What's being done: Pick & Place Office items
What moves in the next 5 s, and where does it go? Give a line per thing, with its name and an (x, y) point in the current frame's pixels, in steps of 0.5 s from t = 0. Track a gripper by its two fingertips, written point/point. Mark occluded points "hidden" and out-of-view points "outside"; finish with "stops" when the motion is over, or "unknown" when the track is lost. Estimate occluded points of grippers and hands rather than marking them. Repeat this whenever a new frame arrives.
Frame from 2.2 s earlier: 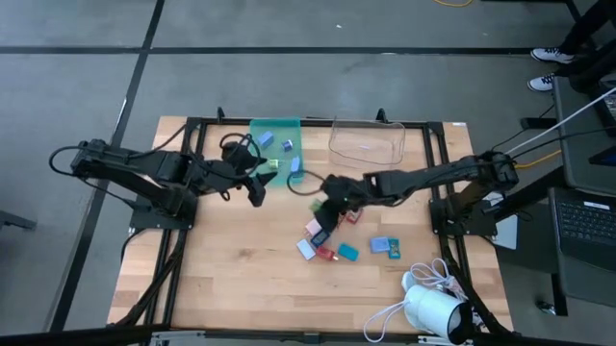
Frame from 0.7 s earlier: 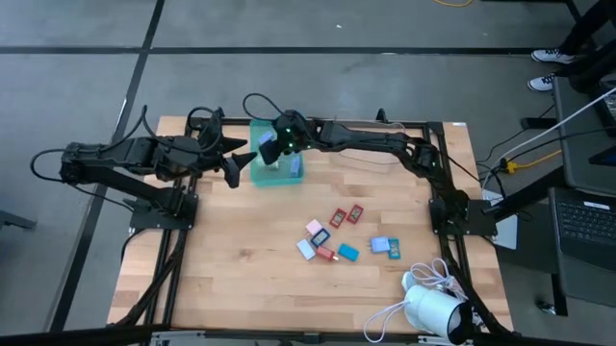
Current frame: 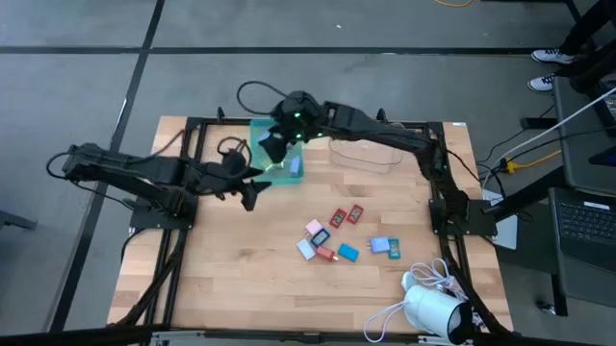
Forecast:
red charger: (326, 254) (326, 254) (326, 254) (326, 254) (326, 254) (327, 253) (324, 242) (301, 205) (278, 168) (265, 144) (271, 140)
robot's left gripper: (265, 172)/(273, 183) (293, 219)/(294, 234) (323, 235)/(318, 249) (326, 239)/(321, 254) (327, 247)/(322, 261) (326, 250)/(323, 260) (333, 245)/(332, 252) (320, 180)/(321, 187) (279, 145)/(281, 150) (268, 146)/(270, 151) (273, 140)/(277, 143)
robot's right gripper: (261, 142)/(270, 130) (304, 118)/(312, 103) (326, 115)/(335, 100) (324, 122)/(332, 106) (324, 122)/(332, 106) (324, 121)/(332, 106) (323, 121)/(332, 105) (319, 115)/(326, 98) (341, 112)/(347, 92) (360, 138)/(367, 126) (383, 130)/(389, 120)

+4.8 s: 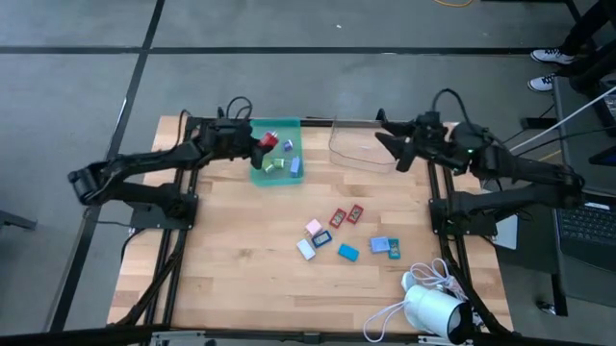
red charger: (269, 140) (274, 139) hidden hidden hidden hidden (276, 161) stops
robot's left gripper: (270, 143)/(273, 147) (275, 143)/(280, 146) (283, 133)/(288, 137) (310, 155)/(311, 167) (308, 181)/(308, 192) (300, 195)/(305, 205) (303, 203)/(311, 212) (315, 210)/(325, 221) (305, 212)/(319, 225) (305, 221)/(318, 234) (306, 224)/(318, 237)
robot's right gripper: (376, 134)/(382, 124) (390, 129)/(396, 118) (392, 134)/(400, 123) (392, 137)/(394, 128) (363, 144)/(362, 139) (368, 146)/(362, 138) (395, 166)/(383, 152) (419, 184)/(400, 169) (427, 185)/(407, 169) stops

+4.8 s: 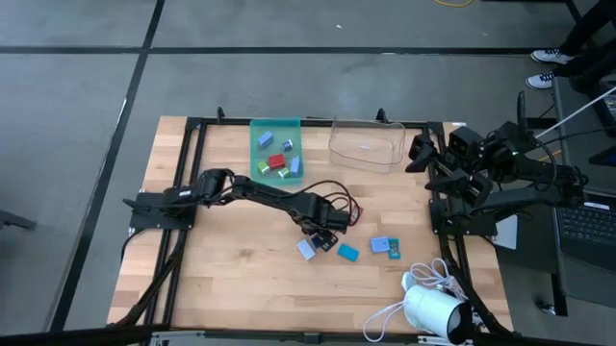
pink charger: hidden hidden (311, 221) (310, 222) (308, 219) (308, 218) hidden hidden (305, 127) (283, 136) (275, 144)
robot's left gripper: (306, 224)/(318, 237) (307, 217)/(319, 230) (307, 216)/(318, 227) (303, 215)/(313, 227) (304, 211)/(314, 223) (300, 215)/(311, 226) (308, 213)/(316, 221) (304, 159)/(314, 167) (311, 127)/(319, 133) (275, 138)/(282, 142) (271, 141)/(283, 146)
robot's right gripper: (425, 186)/(406, 171) (424, 187)/(405, 171) (424, 187)/(405, 171) (424, 186)/(405, 171) (424, 186)/(405, 171) (422, 188)/(403, 172) (423, 189)/(404, 174) (419, 183)/(402, 167) (413, 170)/(399, 154) (406, 160)/(395, 146) (392, 161)/(383, 147)

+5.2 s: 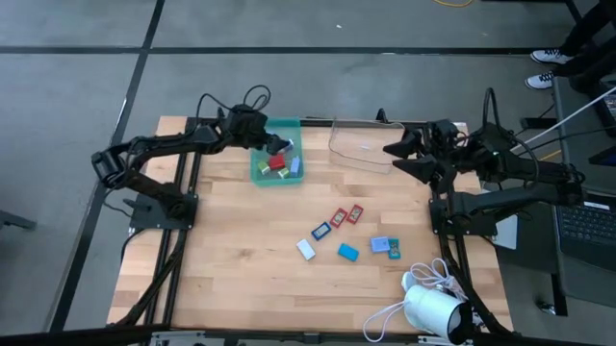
periwinkle blue charger: (379, 244) (379, 244) (379, 244) (379, 244) (379, 246) (379, 245) (379, 245) (378, 244) (375, 240) (359, 238) (344, 237)
robot's left gripper: (279, 138)/(290, 143) (309, 148)/(314, 159) (309, 171)/(318, 182) (315, 184)/(325, 195) (317, 188)/(326, 200) (317, 188)/(326, 200) (317, 188)/(326, 200) (318, 186)/(327, 198) (321, 184)/(329, 197) (322, 186)/(329, 200) (315, 192)/(321, 210)
robot's right gripper: (393, 164)/(383, 151) (374, 205)/(374, 193) (386, 235)/(381, 219) (383, 249)/(378, 234) (381, 257)/(377, 241) (380, 255)/(376, 239) (384, 252)/(381, 236) (383, 253)/(382, 237) (378, 247)/(380, 234) (363, 247)/(365, 236) (347, 247)/(345, 238)

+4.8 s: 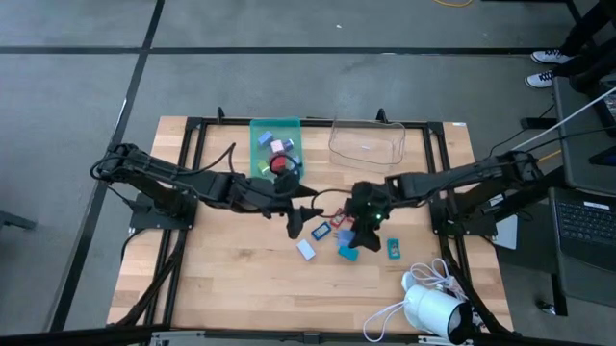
periwinkle blue charger: (346, 237) (342, 237) (336, 235) (331, 229) stops
robot's left gripper: (318, 193)/(324, 209) (310, 184)/(316, 203) (280, 175)/(286, 194) (317, 193)/(317, 215) (324, 202)/(322, 224) (316, 204)/(313, 225) (325, 205)/(321, 226) (334, 218)/(328, 239) (323, 221)/(316, 242) (333, 212)/(327, 233) (338, 218)/(332, 238)
robot's right gripper: (350, 247)/(350, 237) (348, 247)/(346, 239) (340, 243)/(337, 235) (338, 238)/(334, 232) (339, 237)/(334, 232) (338, 236)/(333, 230) (337, 235)/(332, 229) (340, 237)/(334, 232) (338, 234)/(332, 229) stops

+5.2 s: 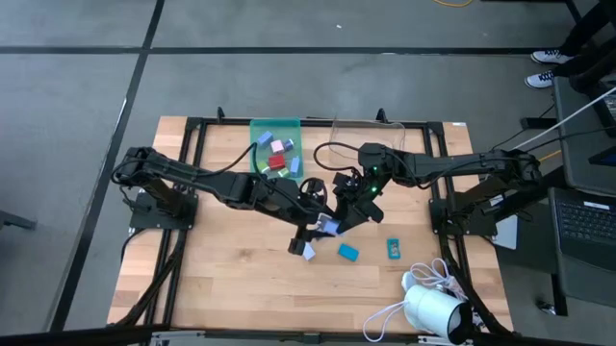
periwinkle blue charger: (328, 226) (328, 225) (328, 231) (312, 185) (298, 160) (287, 147) (280, 152) (274, 158) hidden (272, 158) (272, 158)
robot's left gripper: (340, 218)/(335, 235) (340, 219)/(337, 231) (333, 227)/(331, 236) (310, 181)/(311, 190) (302, 138)/(306, 143) (284, 145)/(288, 149) (276, 152)/(282, 156) (274, 144)/(285, 150) (297, 190)/(292, 203) (297, 235)/(289, 244) (306, 245)/(298, 253)
robot's right gripper: (337, 232)/(331, 227) (339, 233)/(333, 228) (338, 222)/(329, 215) (329, 187)/(330, 181) (329, 190)/(329, 181) (364, 178)/(362, 165) (381, 167)/(384, 157) (381, 149)/(384, 143) (385, 134)/(387, 130) (384, 140)/(384, 135) (383, 149)/(382, 143)

